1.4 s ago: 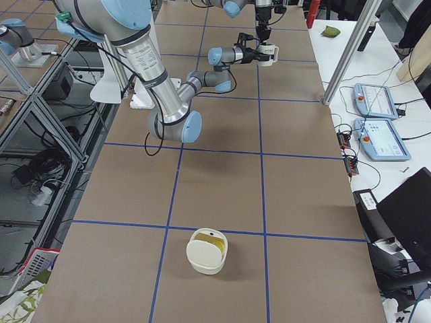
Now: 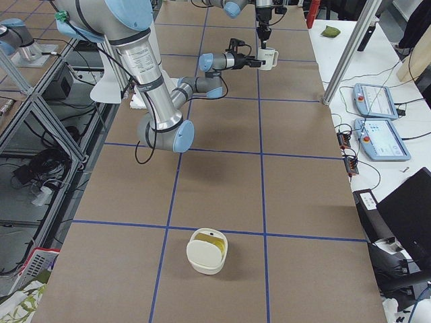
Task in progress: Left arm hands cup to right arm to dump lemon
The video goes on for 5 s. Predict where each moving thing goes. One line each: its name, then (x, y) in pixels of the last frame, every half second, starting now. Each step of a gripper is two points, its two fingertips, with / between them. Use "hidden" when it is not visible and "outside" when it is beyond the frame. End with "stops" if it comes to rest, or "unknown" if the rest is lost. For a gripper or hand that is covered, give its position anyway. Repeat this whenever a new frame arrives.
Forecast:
white mug: (267, 59) (269, 59) (269, 57) (267, 52) (265, 47) (260, 43) (251, 40) (247, 39) (245, 40) stops
robot's left gripper: (261, 52)/(261, 52) (262, 52)/(262, 52) (264, 51)/(265, 51) (268, 48)/(268, 48) (263, 43)/(263, 43) (256, 35)/(256, 35) (248, 32)/(248, 33) (243, 32)/(243, 33) (242, 32)/(242, 34) (249, 16)/(247, 22) outside/(249, 1)
robot's right gripper: (255, 58)/(265, 62) (248, 62)/(258, 67) (244, 55)/(254, 60) (257, 59)/(266, 67) (276, 74)/(284, 83) (285, 88)/(292, 99) (288, 98)/(295, 112) (292, 109)/(301, 125) (290, 120)/(298, 138) (286, 134)/(294, 152) (264, 166)/(268, 186)

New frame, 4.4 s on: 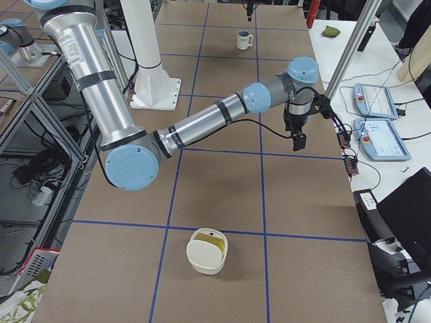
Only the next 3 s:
robot's left gripper: (248, 19)/(247, 25) outside/(249, 2) outside outside stops
robot's right gripper: (288, 132)/(295, 150) (267, 163)/(271, 182) (250, 179)/(253, 199) (237, 186)/(238, 207) stops

